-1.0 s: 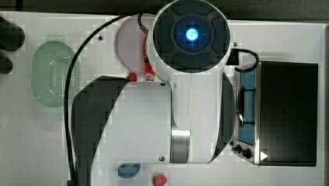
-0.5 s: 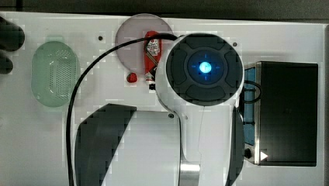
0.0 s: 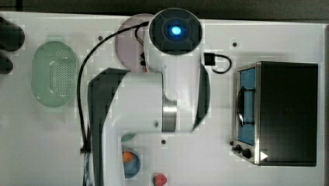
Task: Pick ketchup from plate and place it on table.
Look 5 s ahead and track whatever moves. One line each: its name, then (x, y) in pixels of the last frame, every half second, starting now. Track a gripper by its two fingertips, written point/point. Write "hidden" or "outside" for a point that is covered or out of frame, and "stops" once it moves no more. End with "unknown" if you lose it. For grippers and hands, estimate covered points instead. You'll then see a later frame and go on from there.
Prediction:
red ketchup bottle: (152, 55) hidden hidden hidden hidden hidden hidden hidden hidden hidden (168, 116)
gripper: (176, 88)/(153, 67) (168, 78)/(145, 68) (168, 70)/(146, 65) (163, 59)/(143, 57) (165, 56)/(145, 55) (159, 53)/(145, 52) (163, 57)/(148, 56) (178, 55)/(159, 49) (189, 85)/(171, 75) (182, 111)/(169, 101) (181, 121)/(164, 109)

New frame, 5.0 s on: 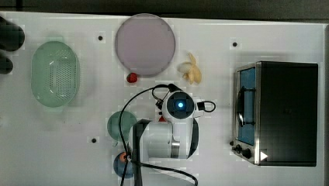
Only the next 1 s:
gripper: (181, 120)/(165, 108) (184, 110)/(165, 97) (196, 87)/(172, 67)

